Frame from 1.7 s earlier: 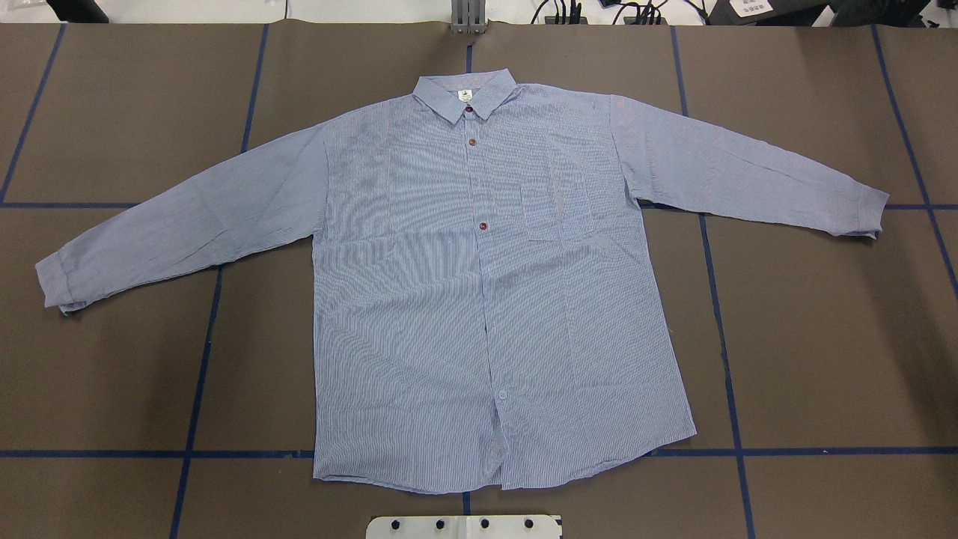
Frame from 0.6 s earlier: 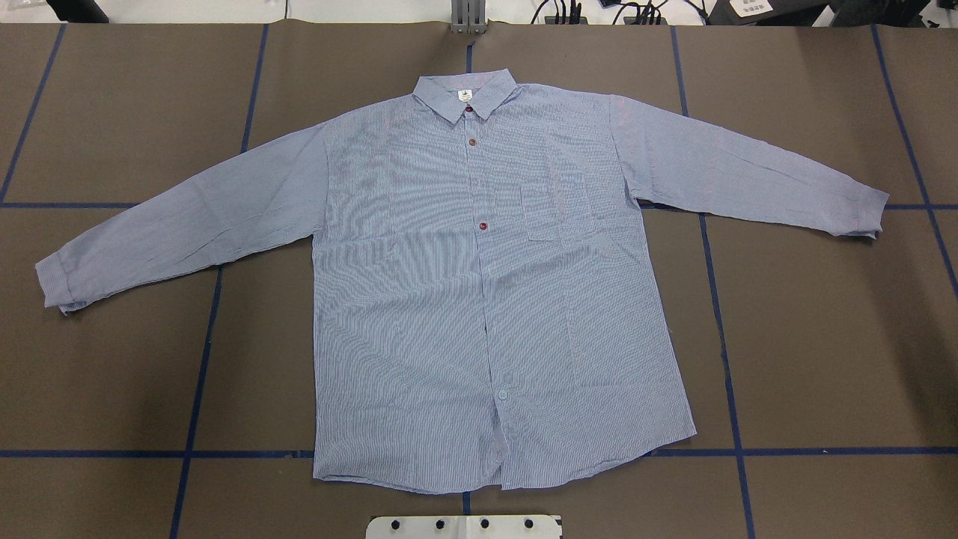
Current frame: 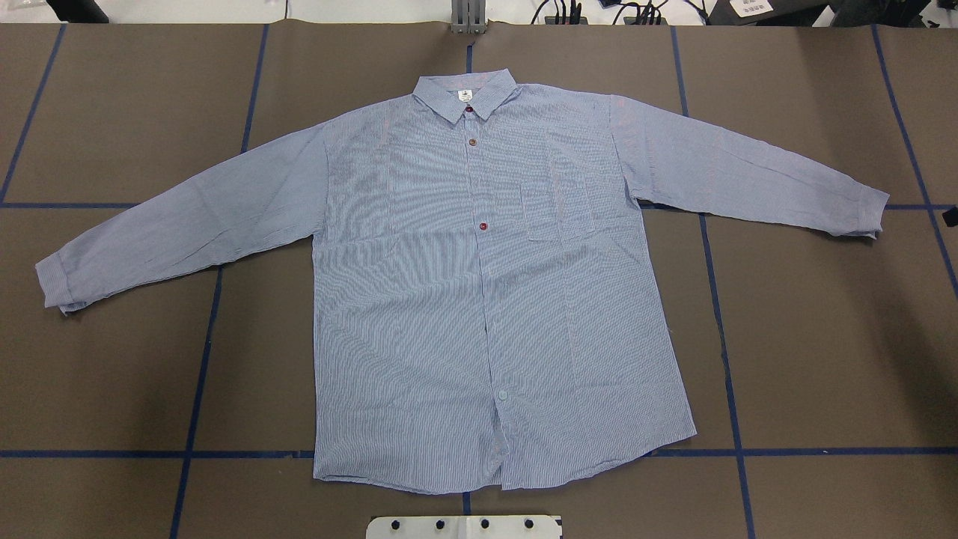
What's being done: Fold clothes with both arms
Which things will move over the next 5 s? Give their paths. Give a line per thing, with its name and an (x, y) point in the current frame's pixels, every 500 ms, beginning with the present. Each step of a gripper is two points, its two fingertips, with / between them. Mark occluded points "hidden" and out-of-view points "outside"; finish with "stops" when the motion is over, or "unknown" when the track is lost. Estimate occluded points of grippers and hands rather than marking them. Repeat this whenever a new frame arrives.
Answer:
robot's right gripper: (950, 222)/outside (893, 175)/(944, 180) (866, 176)/(909, 177) (865, 188)/(904, 183) (860, 192)/(896, 186) (860, 194)/(892, 190) (864, 197)/(890, 194) (876, 197)/(876, 197) (851, 165)/(851, 165) (755, 145)/(755, 145) (628, 142)/(629, 143)

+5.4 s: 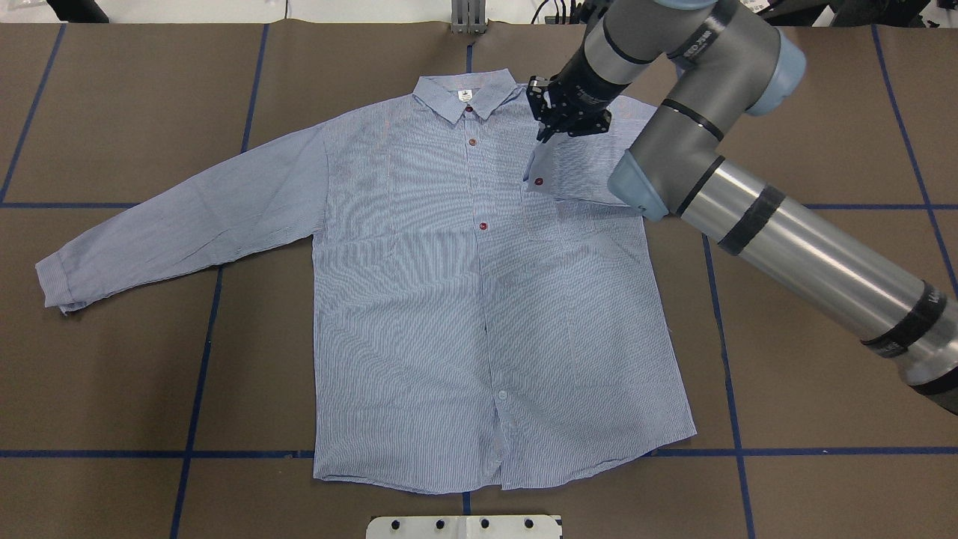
robot's left gripper: outside outside outside outside outside outside outside outside outside outside/(33, 241) (13, 264)/(45, 259)
robot's right gripper: (539, 138)/(539, 139) (466, 146)/(466, 146) (432, 152)/(432, 153) (413, 161)/(413, 161) (393, 162)/(393, 163) (379, 163)/(379, 163) (350, 151)/(370, 160) (315, 125)/(370, 155) (358, 141)/(411, 170) (384, 147)/(435, 175) (390, 150)/(441, 178)

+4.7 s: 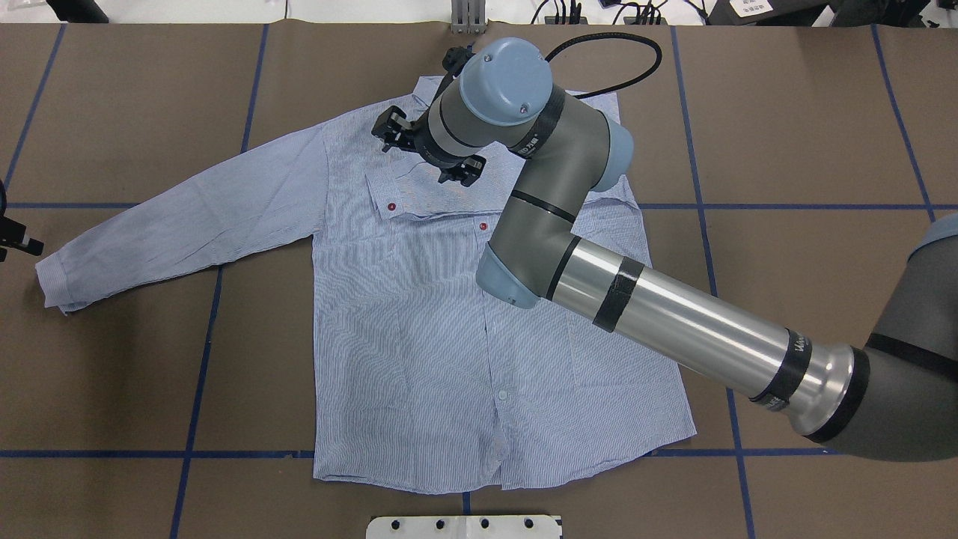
blue striped shirt: (443, 275) (443, 275) (443, 275) (443, 275) (443, 275) (444, 275) (445, 275) (451, 274) (467, 277) (478, 280) (484, 283)
robot's left gripper: (5, 256)/(39, 251) (18, 267)/(50, 262) (24, 272)/(53, 268) (27, 274)/(55, 270) (31, 276)/(54, 273) (39, 276)/(48, 275) (53, 266)/(53, 266) (103, 215)/(103, 215) (275, 167)/(275, 167) (409, 144)/(409, 143) (482, 134)/(482, 134)
robot's right gripper: (388, 148)/(439, 176) (391, 150)/(442, 178) (394, 153)/(445, 180) (397, 154)/(447, 181) (398, 155)/(448, 182) (399, 154)/(449, 182) (406, 156)/(456, 184) (476, 154)/(524, 182) (612, 140)/(659, 162) (708, 123)/(755, 142) (729, 126)/(776, 144)

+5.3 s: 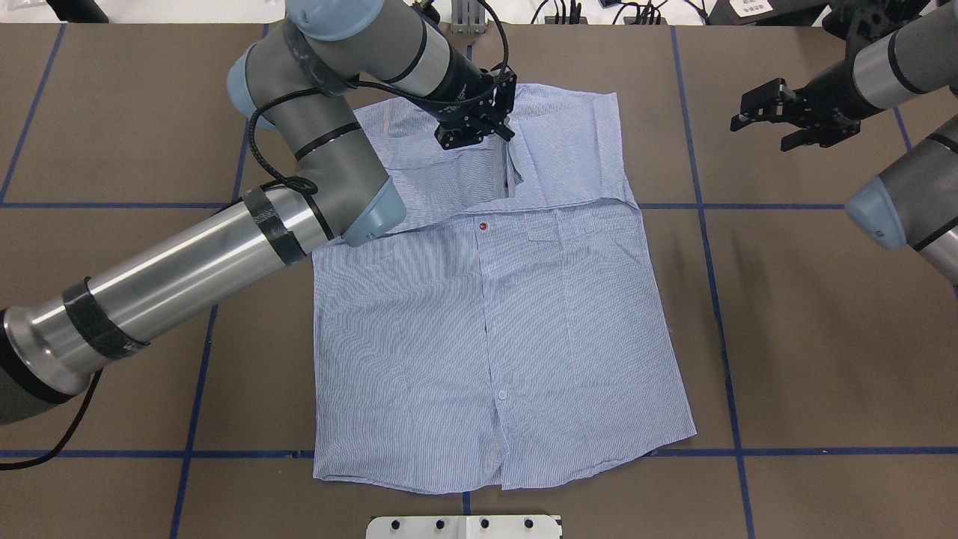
robot's left gripper: (507, 135)/(507, 135) (531, 153)/(532, 153) (550, 150)/(550, 150) (559, 149)/(561, 148) (555, 161)/(579, 139) (524, 173)/(569, 133) (425, 194)/(468, 162) (340, 195)/(385, 173) (329, 193)/(374, 171) (322, 191)/(368, 169) (314, 192)/(359, 170)
robot's right gripper: (733, 126)/(779, 145) (739, 126)/(786, 144) (747, 121)/(794, 140) (756, 117)/(803, 136) (758, 116)/(805, 135) (733, 132)/(779, 156) (703, 211)/(750, 240) (688, 290)/(734, 328) (661, 355)/(708, 392) (661, 393)/(708, 427) (666, 402)/(710, 434)

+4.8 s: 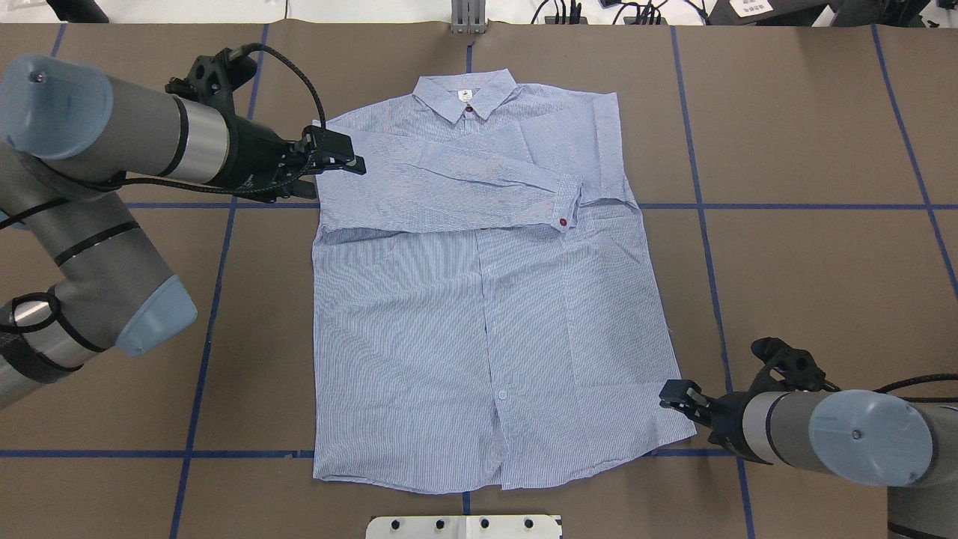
robot's left gripper: (317, 191)/(362, 169) (310, 193)/(355, 172) (309, 193)/(354, 171) (308, 192)/(354, 170) (305, 194)/(351, 172) (274, 263)/(319, 235) (290, 404)/(335, 371) (299, 477)/(342, 447) (306, 487)/(345, 460) (319, 476)/(337, 464) (326, 468)/(327, 467)
robot's right gripper: (664, 401)/(709, 433) (667, 406)/(710, 437) (665, 411)/(704, 439) (678, 422)/(690, 431) stops

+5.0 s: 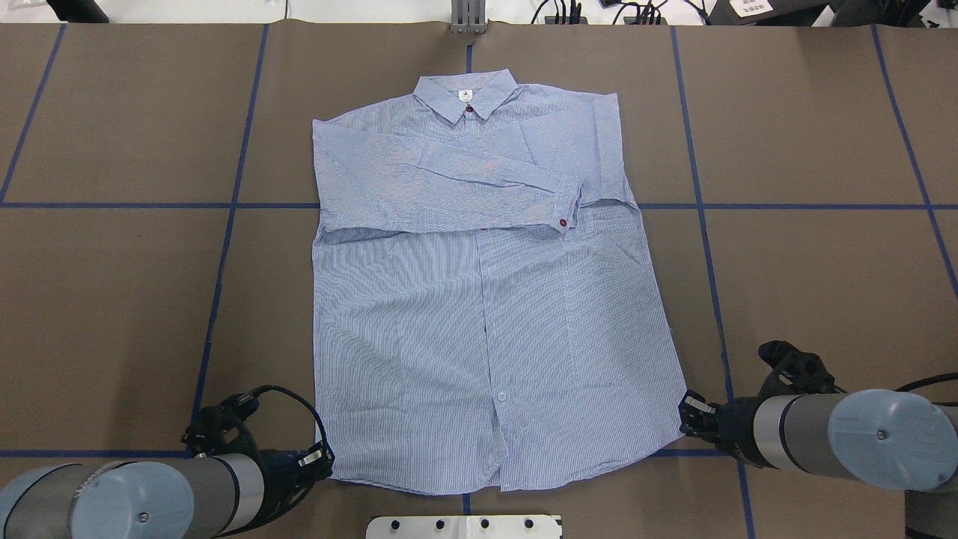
blue striped shirt: (488, 286) (483, 301) (476, 309) (474, 284) (472, 260) (470, 237) (468, 215) (468, 199) stops
robot's left gripper: (326, 468)/(327, 467) (302, 470)/(303, 469) (281, 476)/(282, 475) (279, 430)/(280, 430) (306, 310)/(307, 309) (299, 204)/(300, 203) (290, 157)/(291, 156) (297, 136)/(298, 135) (293, 124)/(310, 113) (268, 101)/(299, 80) (265, 99)/(297, 78)
robot's right gripper: (684, 426)/(685, 426) (688, 432)/(689, 433) (688, 453)/(689, 454) (694, 414)/(695, 415) (667, 294)/(668, 295) (651, 199)/(652, 200) (641, 137)/(642, 138) (631, 123)/(632, 124) (605, 108)/(621, 118) (585, 96)/(630, 124) (603, 183)/(648, 215)

